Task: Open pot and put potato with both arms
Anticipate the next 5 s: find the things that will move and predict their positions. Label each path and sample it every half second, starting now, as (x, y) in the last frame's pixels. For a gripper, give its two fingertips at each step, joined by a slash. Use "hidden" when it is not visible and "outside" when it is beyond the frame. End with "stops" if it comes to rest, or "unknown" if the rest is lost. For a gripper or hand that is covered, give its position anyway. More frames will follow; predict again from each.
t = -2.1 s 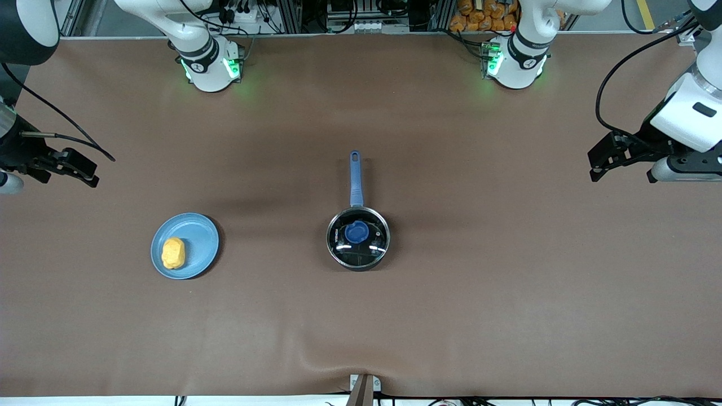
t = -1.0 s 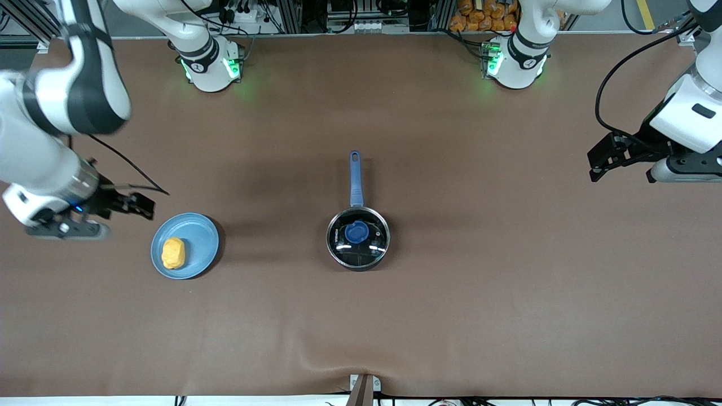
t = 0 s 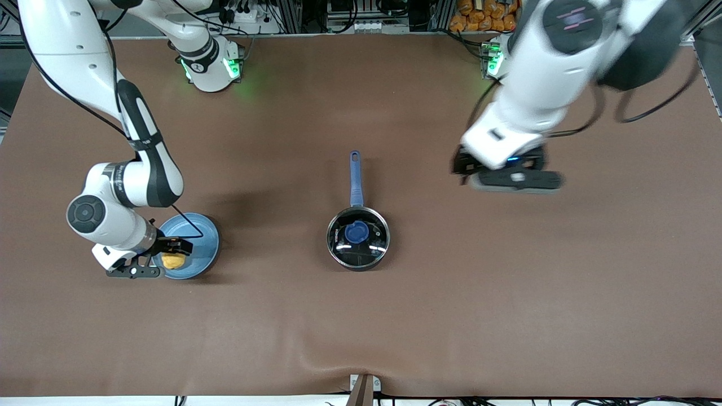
yellow potato: (173, 253) (173, 253) (173, 253) (179, 254) (191, 254) (230, 249) (249, 247) (265, 245) (295, 242) (326, 239) hidden
glass lid with blue knob: (359, 238) (359, 238) (359, 238) (359, 238) (359, 238) (359, 238) (365, 236) (371, 235) (416, 224) (466, 211) (494, 222)
robot's left gripper: (464, 182)/(510, 184) (394, 209)/(433, 212) (353, 228)/(388, 227) (343, 234)/(375, 231) (342, 234)/(374, 231) (342, 234)/(373, 231) (345, 234)/(365, 232) (354, 231)/(374, 229) (387, 212)/(411, 212) (452, 203)/(476, 206) (486, 214)/(509, 219)
robot's right gripper: (155, 252)/(186, 252) (159, 254)/(189, 254) (164, 255)/(187, 255) (166, 257)/(184, 256) (177, 255)/(195, 256) (222, 248)/(238, 249) (246, 247)/(263, 249) (258, 245)/(275, 247) (288, 238)/(306, 239) (317, 234)/(337, 234) (338, 239)/(358, 238)

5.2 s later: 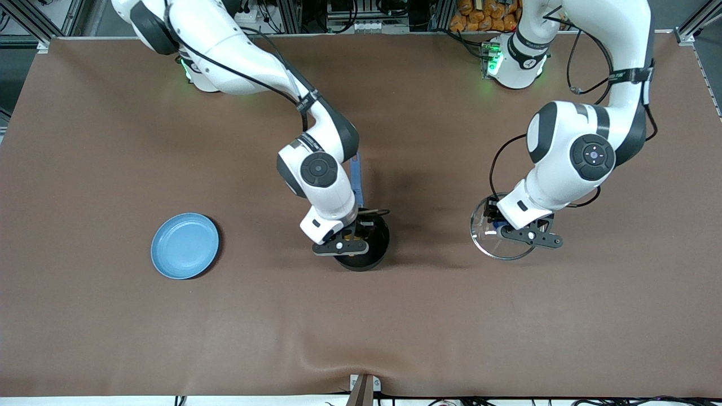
glass lid with blue knob: (503, 228) (503, 239) (498, 246) (493, 249) stops
robot's left gripper: (489, 221)/(511, 225) (491, 230)/(512, 234) (486, 240)/(506, 245) (480, 241)/(499, 246) (477, 239)/(506, 247) (478, 242)/(509, 251) (515, 233)/(551, 246) (545, 211)/(588, 220) (588, 183)/(637, 189) (624, 154)/(679, 159) (637, 129)/(692, 132)
robot's right gripper: (344, 241)/(363, 240) (351, 243)/(369, 242) (349, 245)/(368, 244) (339, 249)/(370, 248) (300, 245)/(336, 248) (198, 245)/(236, 256) (137, 224)/(177, 232) (95, 196)/(136, 203) (86, 167)/(127, 173) (86, 159)/(127, 165) (87, 156)/(128, 162)

